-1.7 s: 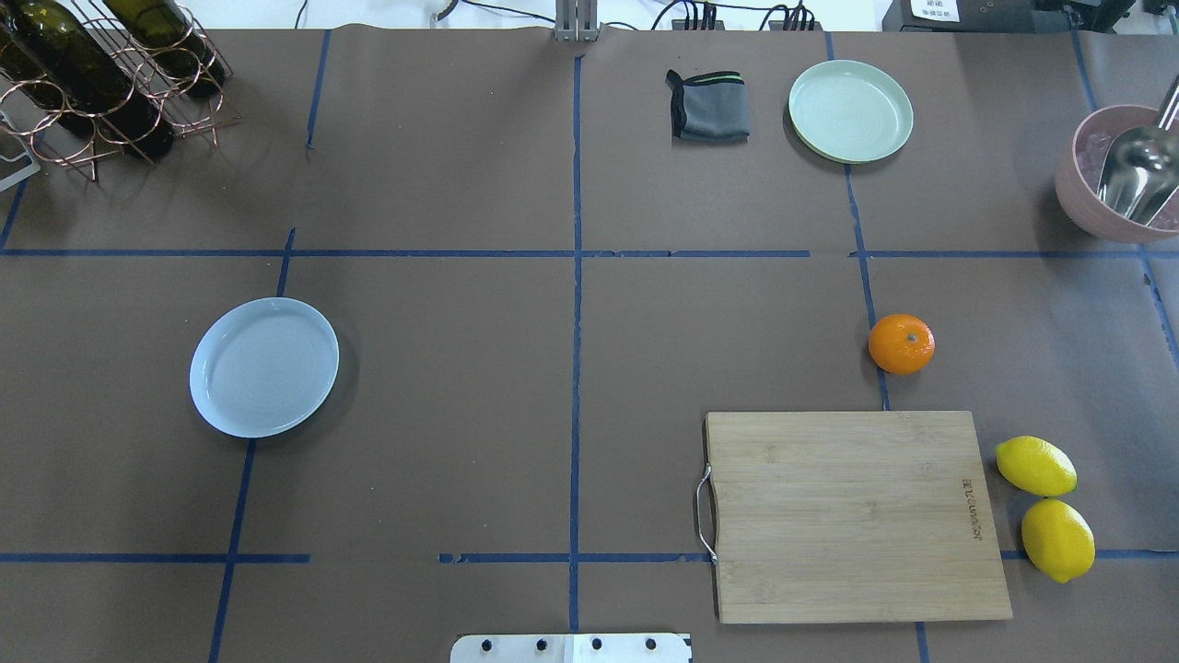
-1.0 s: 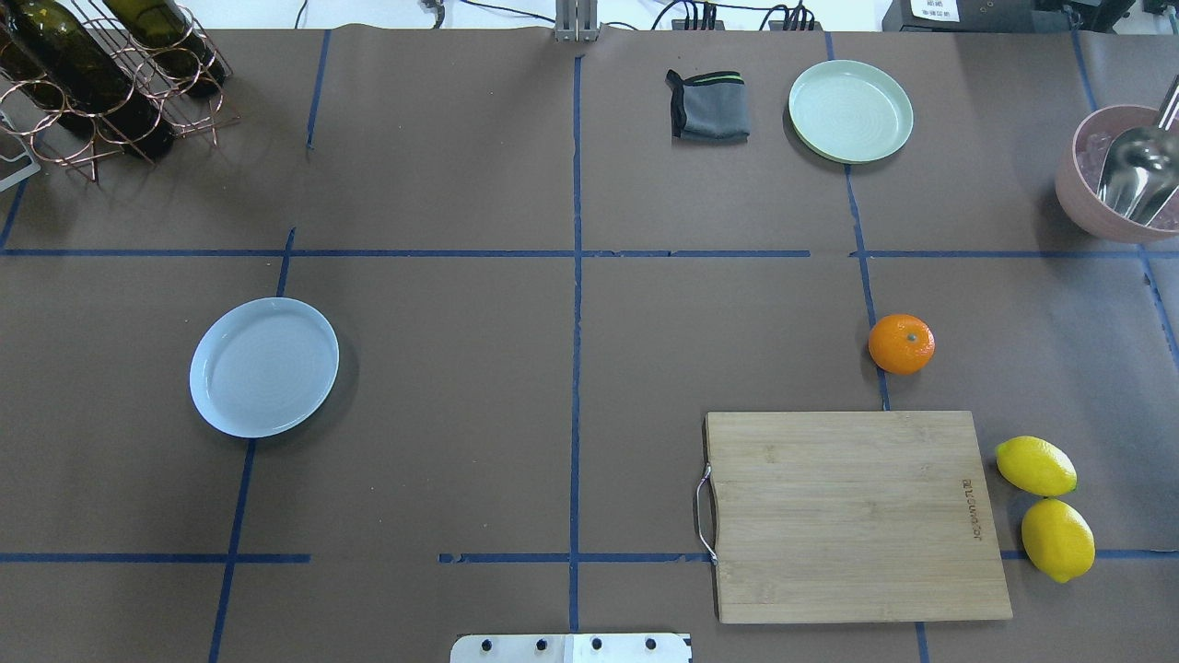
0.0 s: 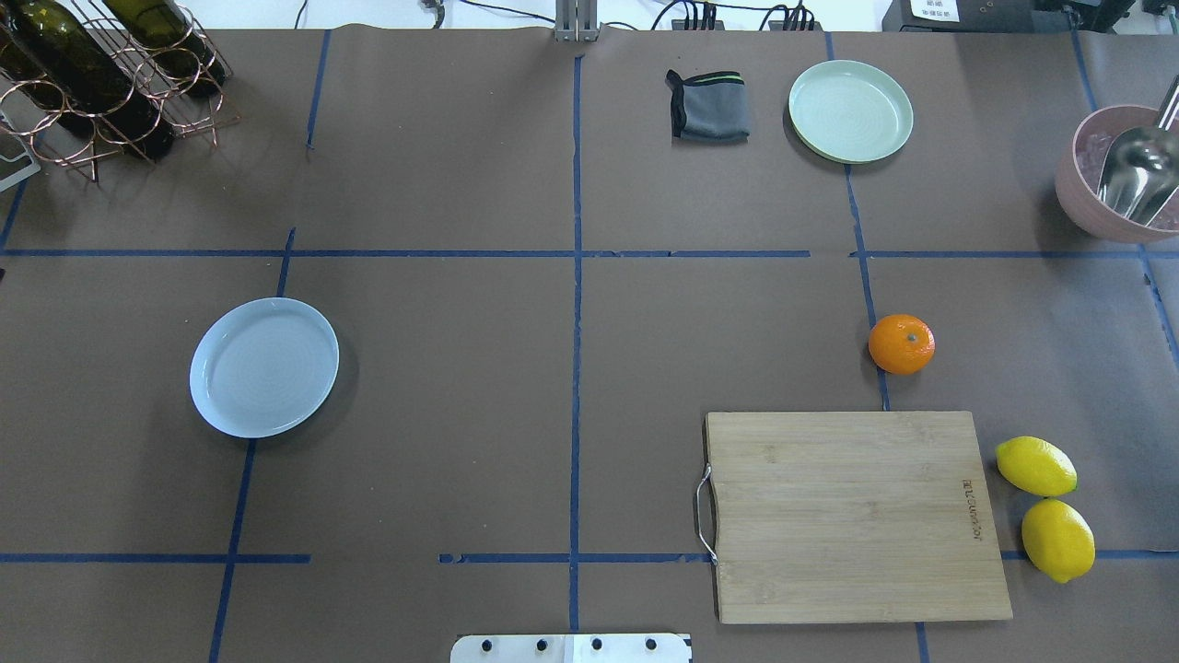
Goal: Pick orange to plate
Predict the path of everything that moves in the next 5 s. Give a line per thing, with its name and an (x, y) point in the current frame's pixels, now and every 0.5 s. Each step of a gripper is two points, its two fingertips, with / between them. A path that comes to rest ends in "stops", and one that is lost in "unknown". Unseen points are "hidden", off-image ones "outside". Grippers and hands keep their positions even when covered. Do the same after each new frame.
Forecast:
light blue plate: (263, 367) (263, 367) (263, 367) (263, 367) (263, 367) (319, 347) (450, 322) (568, 317) (577, 336) (580, 348) (580, 348)
robot's left gripper: outside (61, 312)/(125, 311) (136, 337)/(197, 337) (163, 349)/(212, 349) (188, 359)/(214, 360) (231, 356)/(232, 356) (384, 319)/(385, 318) (497, 333)/(498, 333) (508, 355)/(509, 355) (505, 356)/(522, 351) (479, 339)/(530, 326)
robot's right gripper: outside outside outside outside outside outside outside outside outside (1155, 268)/outside (982, 282)/(1045, 283)

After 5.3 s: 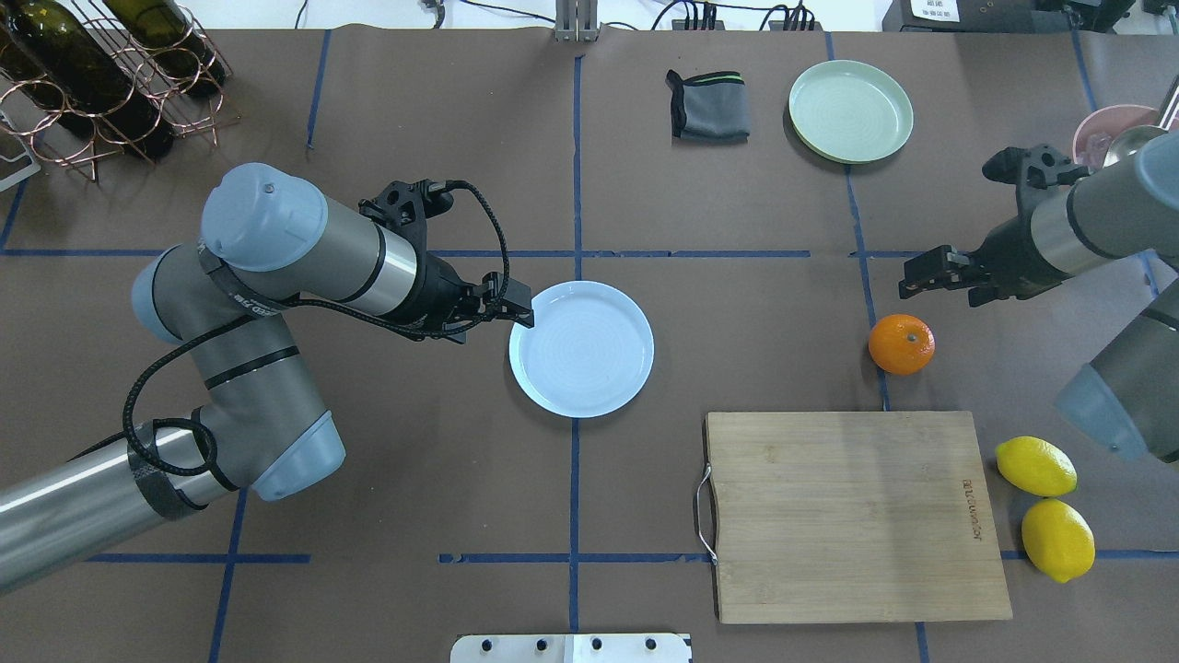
orange: (901, 343) (901, 343) (901, 343) (901, 343) (901, 343) (858, 328) (784, 313) (623, 303) (577, 330) (579, 344) (582, 343)
robot's left gripper: (466, 334)/(528, 320) (461, 337)/(523, 320) (454, 341)/(515, 324) (451, 341)/(513, 324) (451, 341)/(512, 323) (452, 340)/(513, 321) (453, 338)/(515, 319) (421, 350)/(483, 331) (412, 353)/(473, 334) stops
robot's right gripper: (901, 292)/(964, 299) (877, 308)/(941, 314) (871, 325)/(935, 328) (870, 333)/(934, 335) (866, 340)/(925, 341) (858, 339)/(912, 340) (741, 300)/(796, 312) (590, 289)/(645, 308) (545, 322)/(601, 338) (549, 335)/(604, 350) (553, 333)/(607, 348)

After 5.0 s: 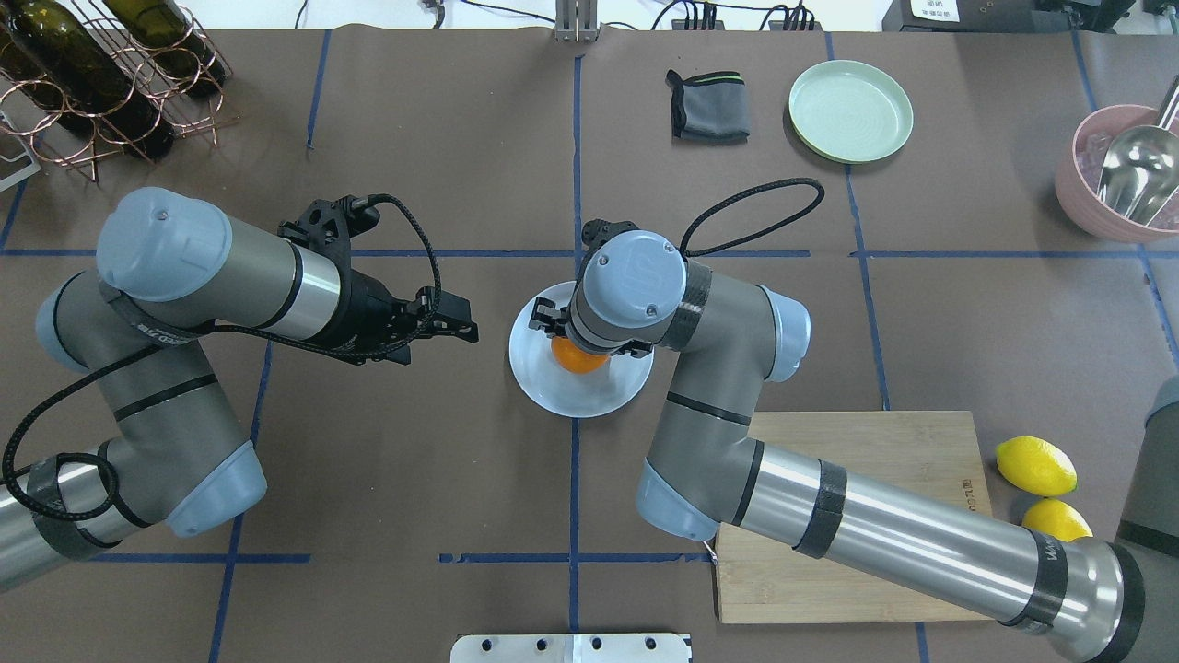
robot's left gripper: (411, 354)/(473, 335) (411, 354)/(473, 334) (411, 354)/(473, 334) (405, 352)/(467, 332) (344, 344)/(405, 338) (145, 268)/(199, 288) outside outside outside stops
robot's right gripper: (553, 333)/(608, 348) (557, 333)/(612, 348) (551, 327)/(615, 344) (581, 313)/(649, 330) (779, 265)/(849, 274) (1045, 234)/(1113, 227) outside outside outside outside outside

